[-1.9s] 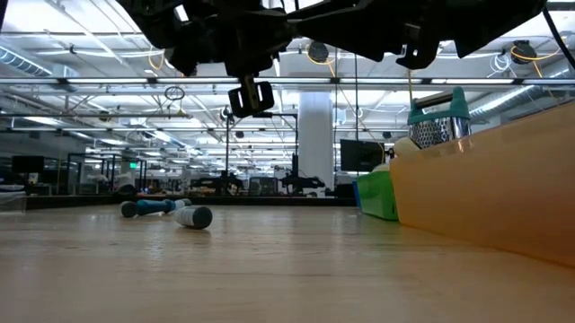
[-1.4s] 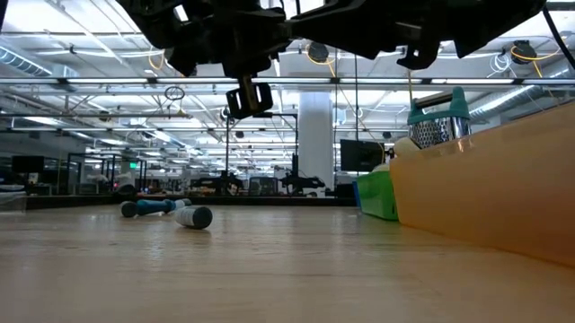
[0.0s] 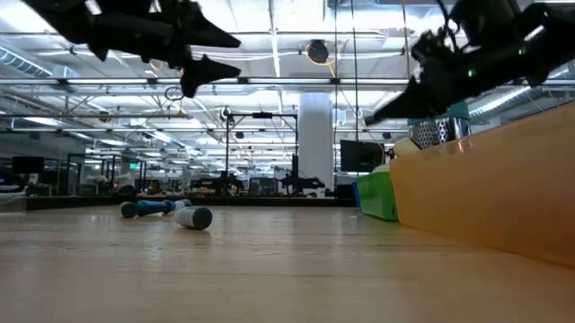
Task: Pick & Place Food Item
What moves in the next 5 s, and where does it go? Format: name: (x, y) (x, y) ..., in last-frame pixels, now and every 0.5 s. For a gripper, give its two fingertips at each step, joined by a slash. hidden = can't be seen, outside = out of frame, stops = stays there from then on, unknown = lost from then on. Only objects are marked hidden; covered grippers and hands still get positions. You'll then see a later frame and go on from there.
small white bottle with grey label: (193, 217) (193, 217) (193, 217) (193, 217) (193, 217) (193, 217) (193, 217) (209, 201) (248, 123) (288, 49) (296, 45)
robot's left gripper: (241, 70)/(239, 44) (210, 98)/(215, 72) (213, 118)/(220, 91) (213, 67)/(203, 27) (200, 103)/(171, 74) (207, 187)/(186, 179) (198, 219)/(173, 221) (193, 219)/(182, 221) (239, 124)/(237, 121) (278, 52)/(278, 43) (285, 52)/(285, 43)
robot's right gripper: (373, 119)/(374, 120) (398, 163)/(401, 164) (394, 155)/(401, 157) (382, 131)/(386, 140) (382, 87)/(378, 100) (386, 66)/(379, 80) (386, 66)/(379, 80) (386, 66)/(379, 80) (387, 68)/(380, 81) (375, 78)/(366, 77) (306, 80)/(304, 66)

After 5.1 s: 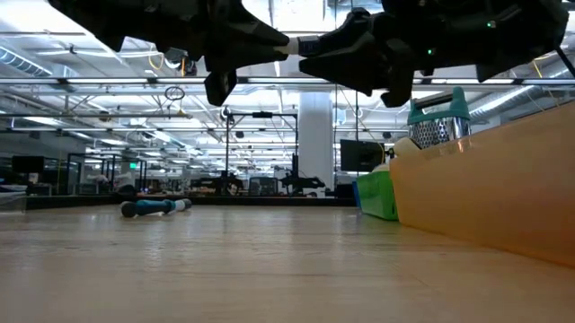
small white bottle with grey label: (296, 46) (296, 44) (295, 45) (295, 47) (296, 43) (328, 36) (374, 77) (403, 115) (404, 134) hidden hidden
robot's left gripper: (285, 51)/(285, 44) (284, 50)/(284, 43) (283, 50)/(283, 44) (283, 53)/(283, 44) (284, 48)/(285, 29) (243, 59)/(244, 45) (211, 103)/(214, 94) (198, 70)/(201, 60) stops
robot's right gripper: (298, 79)/(297, 64) (280, 72)/(278, 61) (281, 65)/(279, 59) (281, 63)/(280, 58) (282, 61)/(281, 58) (312, 48)/(311, 50) (370, 66)/(369, 70) (386, 121)/(388, 124) (385, 144)/(387, 147) (390, 158)/(393, 160) (394, 159)/(398, 160)

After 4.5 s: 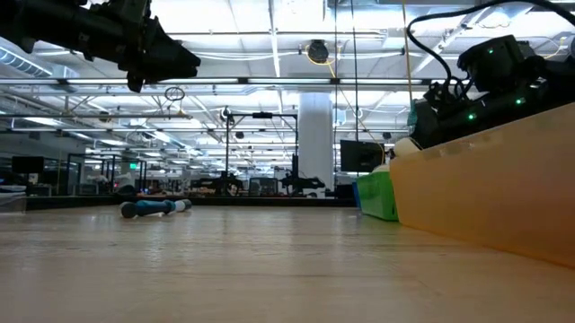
small black bottle with white cap: (128, 209) (128, 209) (128, 209) (128, 209) (128, 209) (128, 209) (128, 209) (97, 210) (91, 210) stops
robot's left gripper: (198, 70)/(201, 61) (198, 70)/(201, 61) (198, 70)/(201, 61) (198, 70)/(201, 61) (198, 70)/(201, 61) (199, 70)/(200, 58) (149, 157)/(145, 148) (134, 205)/(122, 210) (151, 199)/(143, 202) (104, 191)/(117, 182) (89, 199)/(107, 193)

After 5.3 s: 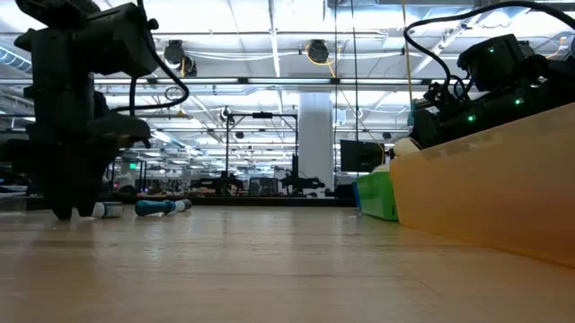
small black bottle with white cap: (100, 210) (105, 210) (110, 210) (113, 210) (128, 210) (136, 210) (144, 210) (146, 209) (137, 210) (159, 210) (265, 211)
small blue bottle: (155, 207) (155, 207) (155, 207) (155, 207) (155, 207) (155, 207) (156, 207) (166, 207) (172, 207) stops
robot's left gripper: (68, 220)/(88, 217) (77, 222)/(92, 221) (85, 218)/(93, 220) (102, 211)/(102, 216) (118, 207)/(117, 211) (139, 191)/(131, 194) (139, 199)/(129, 205) (147, 209)/(137, 213) (139, 215)/(133, 217) (154, 208)/(152, 208) (239, 111)/(238, 107)
robot's right gripper: (390, 158)/(399, 160) (389, 158)/(399, 160) (389, 158)/(399, 160) (389, 158)/(399, 160) (390, 158)/(399, 161) (390, 159)/(399, 161) (390, 159)/(399, 161) (390, 159)/(399, 161) (390, 159)/(399, 161) (383, 149)/(390, 152) (381, 79)/(373, 83)

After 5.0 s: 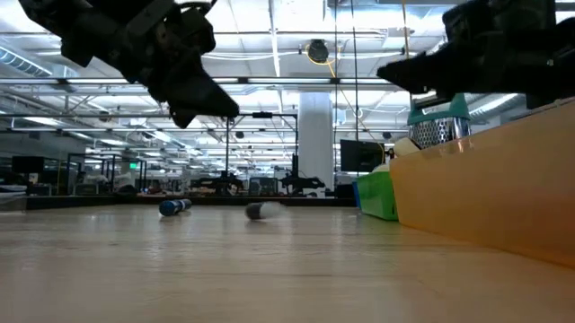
small black bottle with white cap: (265, 211) (299, 212) (304, 212) (303, 212) (302, 212) (298, 199) (307, 135) (348, 112) (376, 138) hidden hidden
robot's left gripper: (239, 111)/(238, 107) (240, 115)/(240, 113) (241, 117)/(242, 115) (241, 117)/(242, 115) (241, 116)/(242, 115) (241, 117)/(242, 115) (241, 117)/(242, 115) (241, 117)/(242, 115) (241, 117)/(242, 115) (241, 117)/(242, 115) (211, 154)/(212, 152)
robot's right gripper: (381, 79)/(373, 83) (326, 123)/(326, 129) (293, 195)/(300, 192) (300, 207)/(308, 205) (301, 230)/(309, 226) (301, 226)/(303, 224) (293, 130)/(294, 131) (348, 120)/(350, 119) (386, 162)/(390, 162) (395, 176)/(403, 177) (383, 142)/(393, 149)

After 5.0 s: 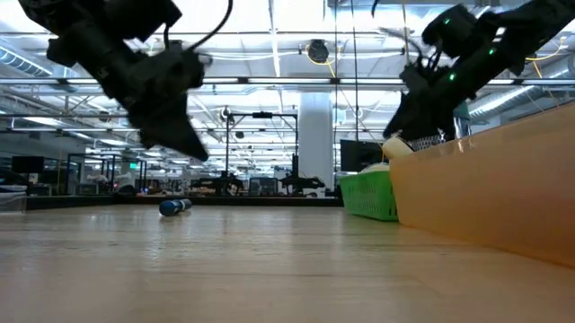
small blue bottle: (172, 207) (172, 207) (169, 207) (173, 198) (214, 151) (255, 104) (272, 84) (273, 81) stops
robot's left gripper: (211, 154)/(212, 152) (179, 185)/(198, 174) (155, 218)/(181, 213) (159, 218)/(171, 216) (196, 195)/(200, 193) (266, 99)/(267, 94) (267, 97)/(268, 92) (269, 92)/(270, 87) (269, 91)/(270, 86) (269, 91)/(270, 86) (268, 91)/(270, 80)
robot's right gripper: (383, 142)/(393, 149) (384, 108)/(390, 118) (384, 109)/(390, 118) (382, 107)/(388, 116) (374, 89)/(378, 100) (337, 78)/(338, 90) (306, 71)/(305, 89) (280, 71)/(282, 93) (273, 73)/(275, 91) (274, 79)/(274, 87) (274, 79)/(274, 85)

